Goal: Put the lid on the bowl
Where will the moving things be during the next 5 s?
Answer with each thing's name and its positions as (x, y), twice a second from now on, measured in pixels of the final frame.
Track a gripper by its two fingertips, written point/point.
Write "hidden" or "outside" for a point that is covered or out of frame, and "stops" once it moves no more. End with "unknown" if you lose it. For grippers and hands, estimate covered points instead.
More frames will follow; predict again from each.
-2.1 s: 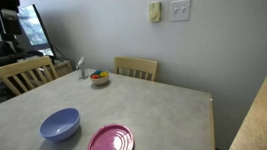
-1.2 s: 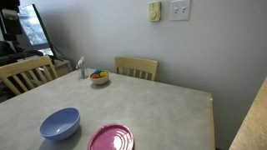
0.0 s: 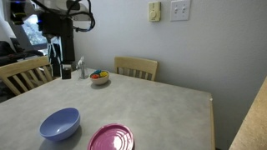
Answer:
gripper: (67, 78)/(57, 76) (75, 85)/(64, 83) (76, 88)/(66, 85) (80, 97)/(73, 89) (85, 102)/(82, 91) (88, 104)/(84, 93) (99, 119)/(96, 107) (104, 129)/(101, 116) (107, 135)/(106, 120) (111, 131)/(110, 117) (115, 134)/(115, 120)

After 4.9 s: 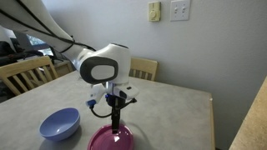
pink plastic lid: (111, 145) (112, 146) (115, 148) (114, 144) (110, 138) (100, 125) (89, 115) (76, 112) (66, 116) (57, 114) (54, 117)
gripper: (115, 133)/(115, 119) (116, 135)/(116, 126) (116, 131)/(117, 129) (115, 130)/(115, 129) (108, 122)/(108, 121) (100, 109)/(100, 109) (86, 100)/(86, 100) (77, 98)/(76, 98) (65, 104)/(65, 104) (59, 101)/(60, 101) (59, 102)/(60, 101)

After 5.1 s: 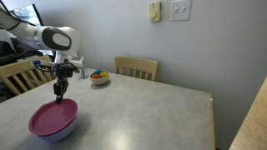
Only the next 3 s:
pink plastic lid: (53, 117) (50, 119) (48, 123) stops
gripper: (59, 102)/(59, 102) (58, 104)/(59, 104) (57, 107)/(58, 106) (54, 110)/(60, 107) (55, 103)/(63, 100) (54, 97)/(56, 93) (53, 95)/(53, 92)

